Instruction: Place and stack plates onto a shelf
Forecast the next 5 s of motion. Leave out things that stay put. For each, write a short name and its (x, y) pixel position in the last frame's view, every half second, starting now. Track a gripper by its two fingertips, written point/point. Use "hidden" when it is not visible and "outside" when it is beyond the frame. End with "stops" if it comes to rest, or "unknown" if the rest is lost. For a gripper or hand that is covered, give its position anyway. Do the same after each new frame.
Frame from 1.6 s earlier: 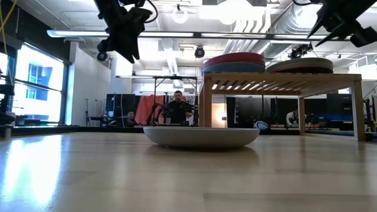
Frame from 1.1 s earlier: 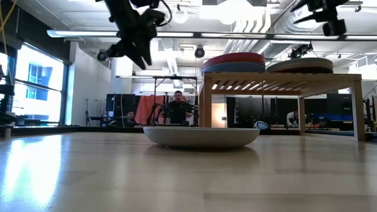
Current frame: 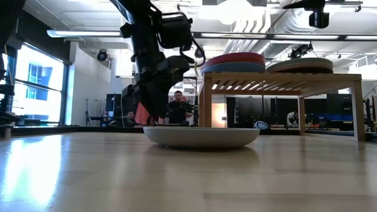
pale green plate: (201, 137) (201, 137) (201, 137) (204, 137) (202, 138) (178, 115) (144, 77) (129, 56) (140, 54) (157, 49) (164, 45)
robot's left gripper: (157, 120)/(162, 118) (163, 123)/(168, 121) (161, 132)/(166, 131) (164, 131)/(169, 130) (165, 138)/(165, 138) (156, 120)/(156, 120) (126, 73)/(126, 73) (113, 66)/(113, 66) (125, 63)/(125, 63) (140, 60)/(140, 60) (141, 61)/(142, 60)
robot's right gripper: outside/(282, 7) outside/(282, 8) outside/(282, 8) (281, 4)/(282, 14) (280, 5)/(281, 15) (275, 7)/(277, 17) (243, 3)/(245, 13) (215, 29)/(220, 40) (204, 45)/(211, 56) (205, 47)/(212, 57) (214, 61)/(214, 61)

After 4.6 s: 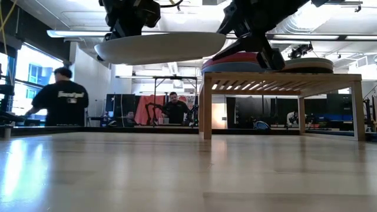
pale green plate: (160, 48) (166, 44) (172, 42) (195, 47) (238, 33) (273, 32) (293, 33) (296, 45) (297, 55) (298, 55) (300, 56)
robot's left gripper: (140, 60)/(140, 60) (141, 61)/(143, 60) (144, 57)/(147, 51) (147, 33)/(150, 25) (161, 31)/(163, 25) (162, 43)/(165, 40) (159, 49)/(161, 46) (154, 52)/(156, 50) (148, 55)/(149, 53) stops
robot's right gripper: (208, 50)/(213, 58) (214, 61)/(214, 61) (219, 66)/(219, 66) (237, 71)/(237, 71) (273, 49)/(273, 49) (303, 41)/(303, 41) (319, 37)/(319, 37) (322, 46)/(322, 46) (322, 56)/(322, 56) (324, 59)/(324, 59) (320, 57)/(326, 60)

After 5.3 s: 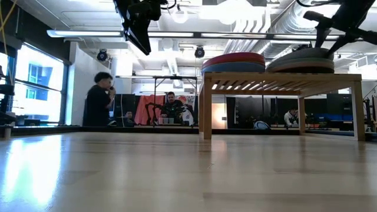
robot's left gripper: (148, 55)/(149, 53) (148, 55)/(150, 53) (149, 55)/(150, 53) (151, 54)/(153, 52) (152, 53)/(153, 51) (141, 45)/(142, 41) (134, 38)/(135, 34) (120, 6)/(118, 0) outside (77, 8)/(72, 0) (99, 49)/(98, 44)
robot's right gripper: (314, 56)/(322, 60) (311, 54)/(319, 58) (308, 52)/(316, 56) (312, 44)/(321, 48) (301, 33)/(309, 38) outside/(260, 4) outside outside outside outside outside

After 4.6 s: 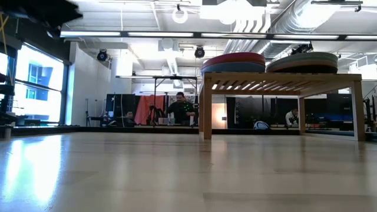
robot's left gripper: (82, 13)/(78, 6) (100, 56)/(100, 52) (103, 67)/(103, 63) (103, 73)/(104, 70) stops
robot's right gripper: outside outside outside outside outside (293, 23)/(288, 31) (298, 37)/(291, 46) (302, 54)/(296, 62) (302, 56)/(297, 65) stops

